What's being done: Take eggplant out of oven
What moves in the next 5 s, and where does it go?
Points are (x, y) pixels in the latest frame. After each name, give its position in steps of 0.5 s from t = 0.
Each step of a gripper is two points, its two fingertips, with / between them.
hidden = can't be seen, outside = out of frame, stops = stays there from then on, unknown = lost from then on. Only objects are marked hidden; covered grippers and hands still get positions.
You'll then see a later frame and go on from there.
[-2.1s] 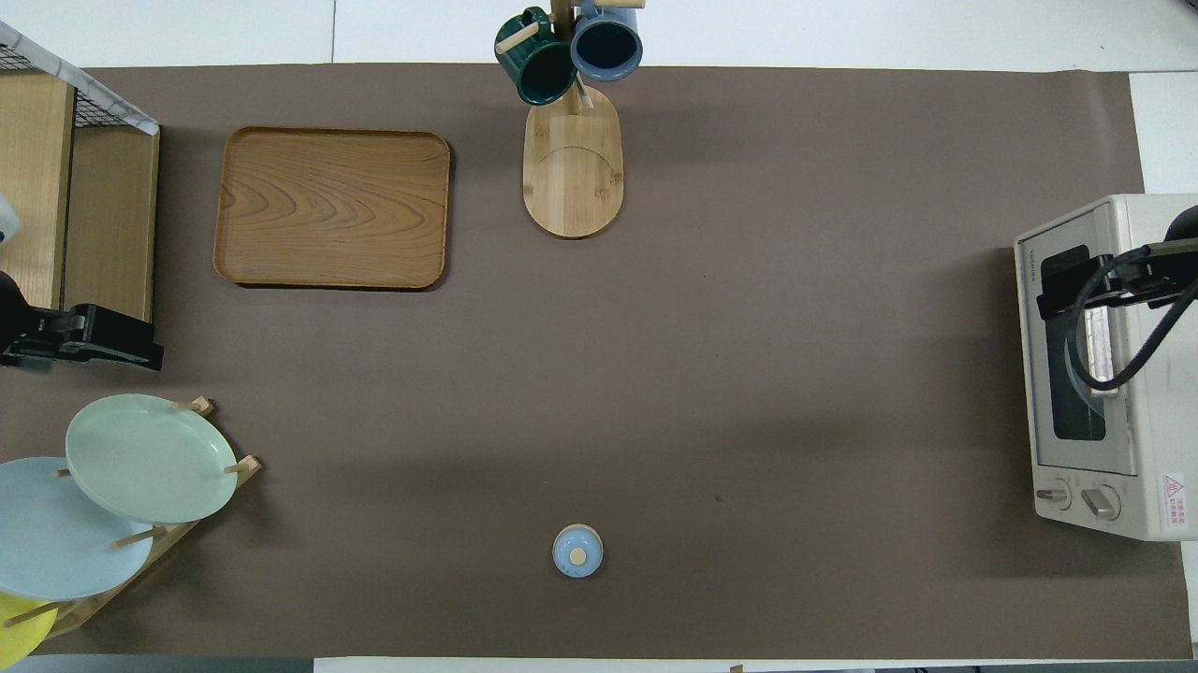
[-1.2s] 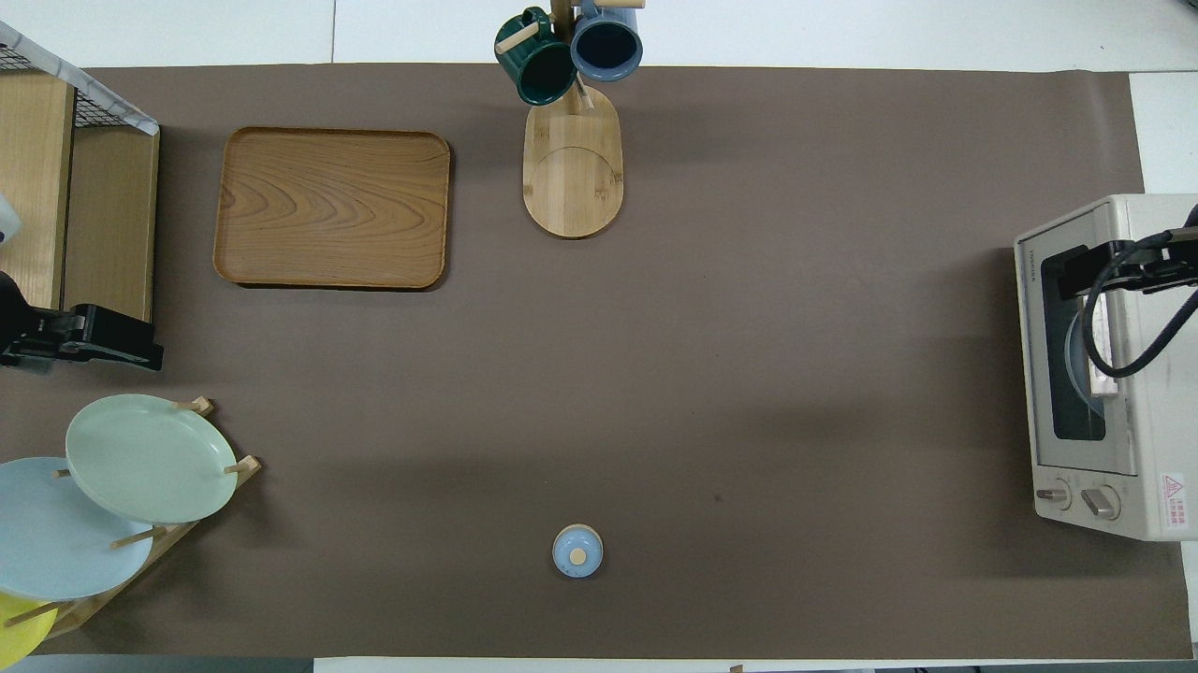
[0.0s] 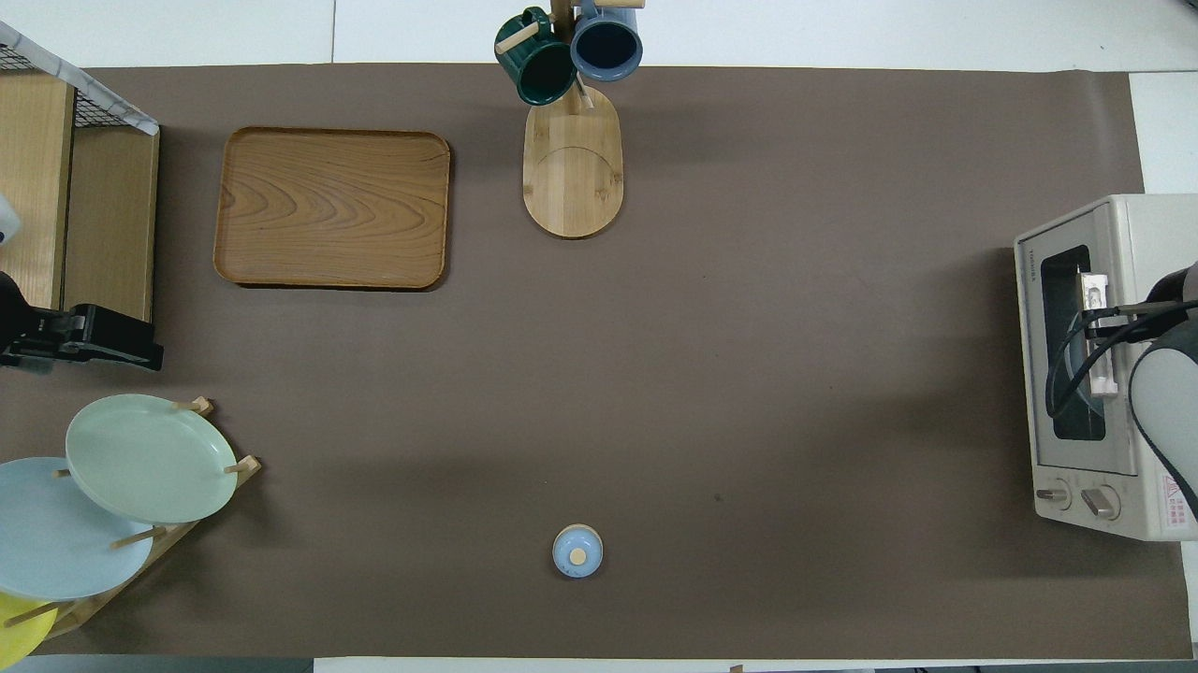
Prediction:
light blue plate: hidden hidden hidden hidden hidden (1093, 350) hidden (1058, 351) (1052, 350) (1024, 341) (875, 362)
oven door with glass window: (1076, 342) (1075, 342) (1042, 343) (987, 347) (972, 350) stops
robot's right gripper: (1105, 334)/(1104, 334) (1092, 341)/(1092, 341) (1039, 343)/(1038, 343) (921, 343)/(921, 343) (899, 346)/(899, 346) (863, 341)/(862, 341) (940, 339)/(909, 340) (1014, 353)/(984, 354) (993, 358)/(967, 360) (966, 362)/(961, 363) (789, 370)/(788, 370)

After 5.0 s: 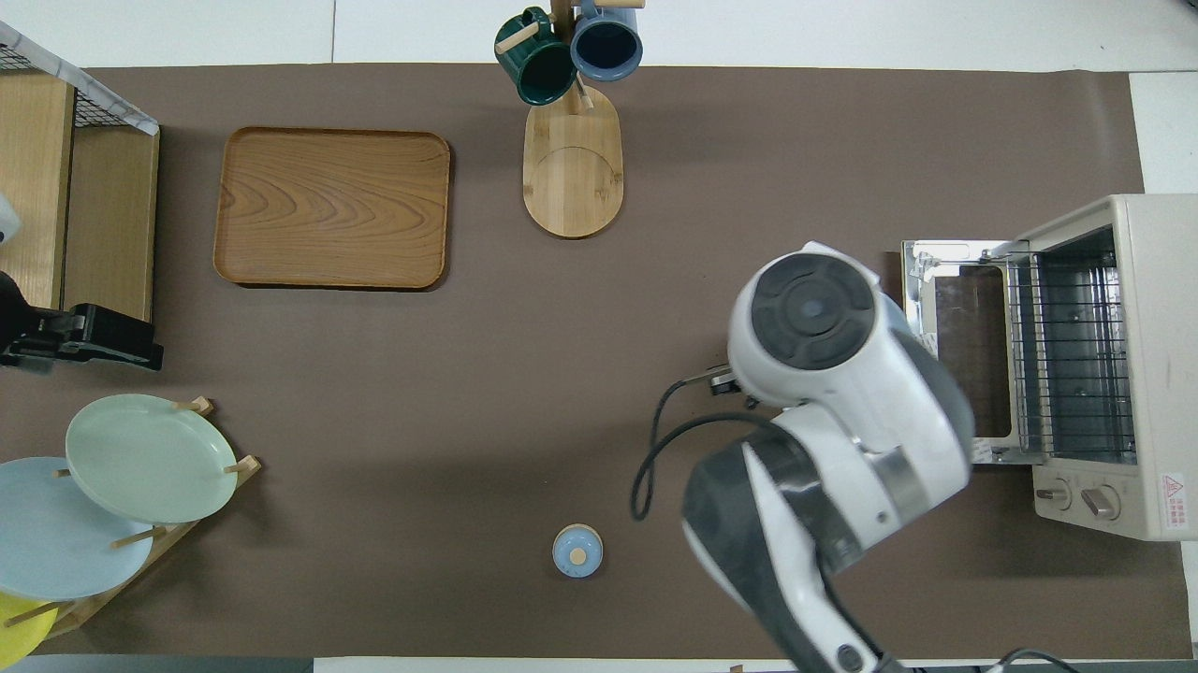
dark purple eggplant: hidden (715, 375) (622, 387) (597, 396) hidden (601, 398) stops
light blue plate: (861, 365) (683, 385) (599, 392) (581, 399) stops
oven door with glass window: (970, 351) (970, 351) (970, 351) (970, 351) (970, 351) (970, 351) (970, 351) (970, 351) (978, 348) (1010, 344) (1054, 342)
robot's left gripper: (148, 356)/(44, 360) (148, 356)/(44, 360) (148, 356)/(44, 360) (148, 356)/(44, 360) (155, 347)/(51, 352) (357, 349)/(262, 366) (525, 365)/(447, 386) (624, 378)/(556, 393) (630, 390)/(565, 396) (628, 395)/(576, 399) (613, 395)/(589, 397)
robot's right gripper: (769, 377)/(767, 378) (583, 404)/(582, 405) (532, 395)/(530, 395) (530, 390)/(499, 390) (731, 330)/(730, 331) (857, 346)/(856, 346) (893, 350)/(892, 350) (893, 358)/(893, 358) (901, 354)/(900, 354) (984, 339)/(983, 340) (1075, 355)/(1074, 355)

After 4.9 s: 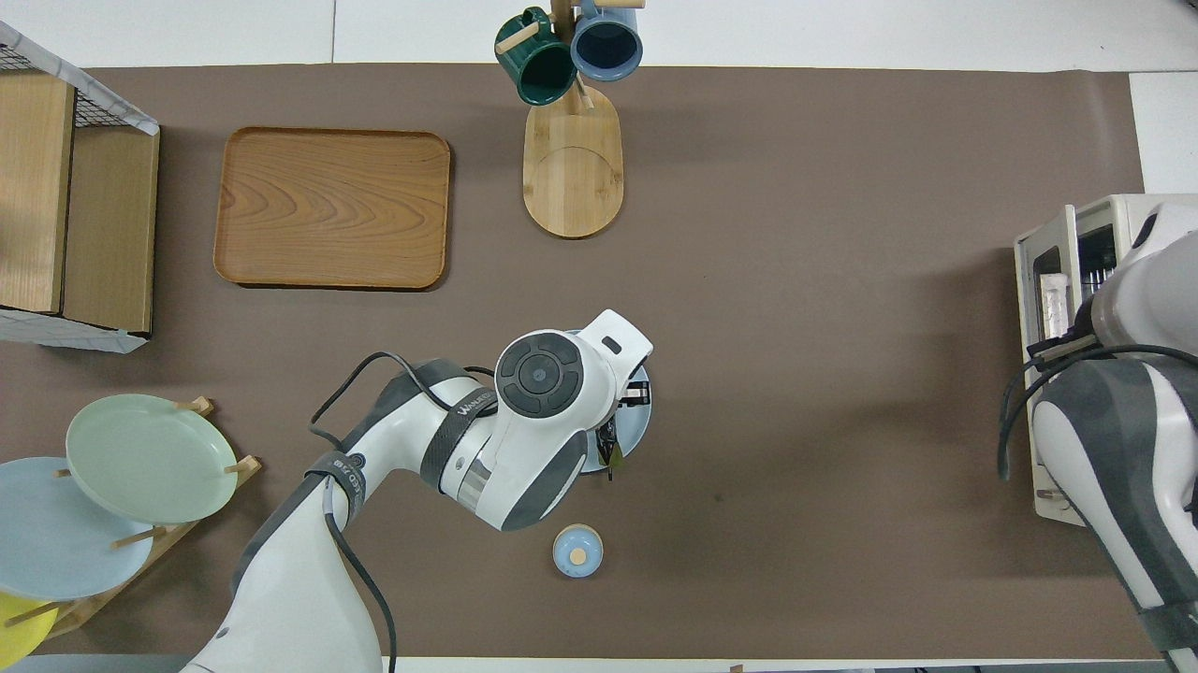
dark purple eggplant: (601, 398) (568, 381) (475, 326) (360, 267) (323, 235) stops
robot's left gripper: (615, 395)/(586, 397) (597, 387)/(575, 389) (485, 319)/(462, 323) (366, 265)/(344, 267) (324, 227)/(303, 229) (330, 227)/(303, 228) (331, 228)/(270, 231) (256, 230)/(187, 236) (195, 248)/(118, 255) (119, 307)/(19, 308) (157, 330)/(54, 330)
robot's right gripper: (1067, 347)/(1067, 347) (1099, 360)/(1099, 360) (1001, 352)/(1000, 352) (1049, 365)/(1048, 365) (1072, 364)/(1071, 364) (1081, 343)/(1061, 348) (1114, 337)/(1024, 352) (1111, 330)/(1017, 344) (1107, 326)/(1013, 341) (1100, 319)/(1006, 330) (1129, 310)/(1032, 319)

